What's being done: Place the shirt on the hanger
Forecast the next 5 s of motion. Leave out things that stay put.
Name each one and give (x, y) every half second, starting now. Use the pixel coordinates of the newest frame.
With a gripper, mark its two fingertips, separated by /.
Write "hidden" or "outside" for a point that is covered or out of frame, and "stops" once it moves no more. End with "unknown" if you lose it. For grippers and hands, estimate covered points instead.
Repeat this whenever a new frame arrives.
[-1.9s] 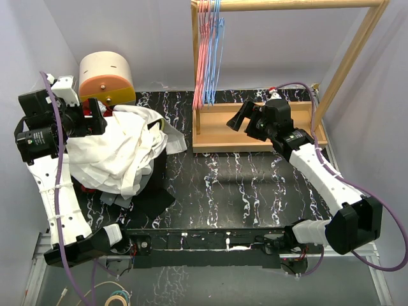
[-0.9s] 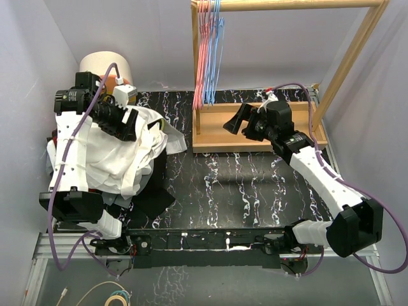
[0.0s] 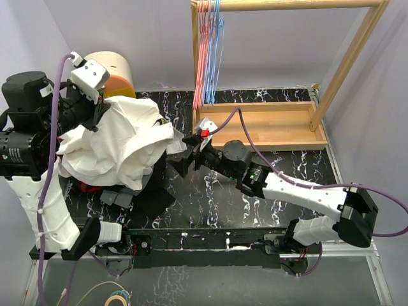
white shirt: (115, 143) (115, 141) (115, 143) (115, 146) (123, 143) (124, 142) (128, 143) (129, 144) (133, 133) (139, 105) (161, 88)
robot's left gripper: (109, 103)/(111, 104) (113, 102)/(114, 103) (114, 107)/(115, 108) (117, 112)/(118, 113) (117, 100)/(127, 105) (93, 107)/(120, 125) (118, 140)/(134, 155) (126, 152)/(133, 160) (116, 116)/(117, 117) (93, 76)/(95, 77) (109, 25)/(110, 26)
robot's right gripper: (166, 158)/(182, 139) (159, 153)/(175, 129) (152, 147)/(167, 122) (146, 129)/(148, 125) (155, 122)/(157, 121) (167, 121)/(169, 121) (169, 121)/(171, 121) (167, 123)/(168, 123) (168, 113)/(169, 112) (182, 52)/(184, 50) (219, 8)/(222, 7)

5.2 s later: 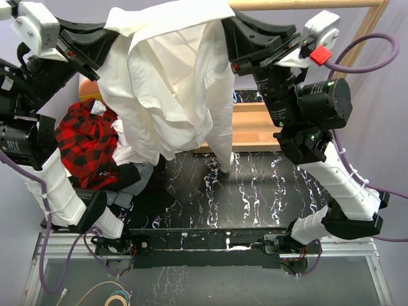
white shirt: (171, 80) (179, 137) (183, 160) (183, 163) (182, 164) (183, 164) (182, 164) (178, 161) stops
robot's left gripper: (118, 23)/(119, 25) (177, 133)/(177, 134) (176, 127)/(176, 127) (175, 128)/(190, 136) (155, 127)/(168, 144) (172, 141)/(182, 154) (178, 146)/(178, 146) (155, 127)/(156, 127) (144, 103)/(149, 108) (133, 85)/(155, 101) (123, 113)/(147, 126)
robot's right gripper: (223, 8)/(226, 7) (214, 141)/(216, 140) (232, 137)/(233, 137) (231, 140)/(232, 140) (224, 132)/(244, 134) (211, 141)/(227, 126) (209, 139)/(219, 122) (206, 137)/(215, 121) (211, 133)/(224, 121) (216, 131)/(233, 121) (244, 106)/(254, 101)

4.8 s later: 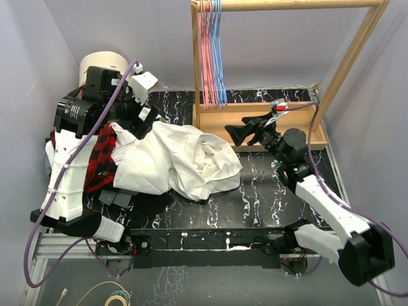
blue hanger: (220, 55) (220, 55) (220, 55) (220, 55) (220, 55) (220, 55) (223, 54) (230, 53) (231, 54) (238, 51) (252, 50)
robot's left gripper: (129, 110)/(151, 128) (108, 109)/(135, 116) (103, 113)/(130, 120) (106, 115)/(133, 123) (108, 115)/(134, 123) (109, 116)/(135, 124) (109, 116)/(135, 125) (110, 116)/(136, 125) (113, 118)/(137, 127) (125, 128)/(145, 139) (159, 132)/(177, 147)
robot's right gripper: (226, 125)/(242, 118) (250, 27)/(258, 28) (222, 54)/(230, 56) (225, 44)/(235, 45) (223, 43)/(233, 44) (219, 49)/(227, 50) (222, 48)/(229, 49) (228, 51)/(236, 51) (227, 59)/(236, 60) (232, 58)/(234, 58) (247, 48)/(249, 48)

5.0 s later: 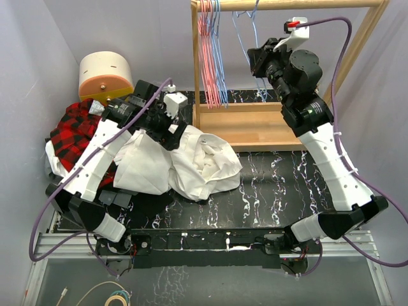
blue hanger: (252, 50) (271, 87) (291, 111) (276, 138) (246, 164) (234, 161) (227, 157) (217, 156) (206, 153) (198, 148) (195, 148)
robot's left gripper: (161, 133)/(179, 147) (183, 136)/(201, 149) (184, 144)/(199, 154) (188, 149)/(189, 150) (178, 134)/(179, 134) (184, 132)/(185, 133) (187, 134)/(188, 134) (188, 137)/(189, 138) (183, 139)/(184, 139) (176, 141)/(177, 141) (156, 120)/(172, 137)
robot's right gripper: (250, 49)/(251, 49) (268, 92)/(270, 92) (285, 113)/(287, 113) (273, 143)/(274, 143) (248, 170)/(248, 170) (236, 168)/(236, 168) (229, 163)/(229, 162) (218, 165)/(218, 164) (206, 158)/(206, 157) (196, 151)/(196, 151) (192, 154)/(192, 154)

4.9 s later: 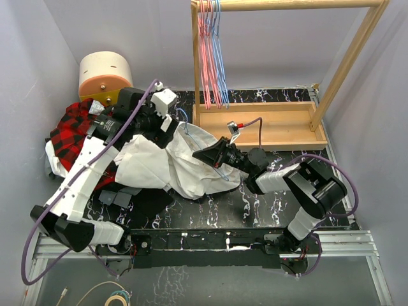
blue hanger: (196, 147) (193, 150) (193, 150) (194, 149) (195, 147) (196, 145) (197, 143) (200, 141) (199, 135) (195, 129) (194, 129)
robot's left gripper: (155, 123)/(174, 138) (159, 119)/(164, 138) (168, 117)/(165, 134) (176, 123)/(172, 136) (180, 129)/(179, 132) (186, 127)/(185, 132) (186, 125)/(184, 135) (187, 128)/(187, 130) (177, 128)/(177, 131) (169, 126)/(169, 129) (168, 128)/(169, 130)
robot's right gripper: (193, 153)/(193, 153) (190, 158)/(190, 158) (191, 157)/(191, 157) (191, 156)/(191, 156) (192, 154)/(193, 154) (193, 154)/(193, 154) (194, 150)/(194, 150) (199, 146)/(199, 144) (230, 155)/(234, 136) (228, 166)/(234, 159) (214, 162)/(218, 157)

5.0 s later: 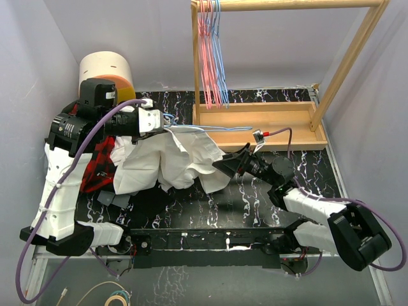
white shirt: (171, 161) (172, 162) (175, 161) (176, 160) (178, 154) (178, 150) (179, 136) (183, 143) (180, 157) stops
blue hanger: (194, 129) (192, 133) (191, 138) (192, 136) (192, 132) (185, 120) (177, 104) (178, 113) (179, 133) stops
robot's left gripper: (168, 128)/(168, 130) (167, 128)/(168, 131) (165, 138)/(165, 140) (161, 133)/(162, 135) (170, 130)/(171, 132) (173, 117)/(174, 118) (162, 93)/(164, 96) (166, 111)/(167, 113) (166, 129)/(167, 131) stops
robot's right gripper: (213, 162)/(218, 157) (215, 155)/(215, 154) (234, 136)/(234, 136) (237, 135)/(237, 134) (204, 134)/(205, 134) (179, 140)/(180, 139) (168, 106)/(169, 105) (167, 152)/(181, 139) (211, 170)/(222, 136) (213, 167)/(230, 144) (243, 144)/(244, 143)

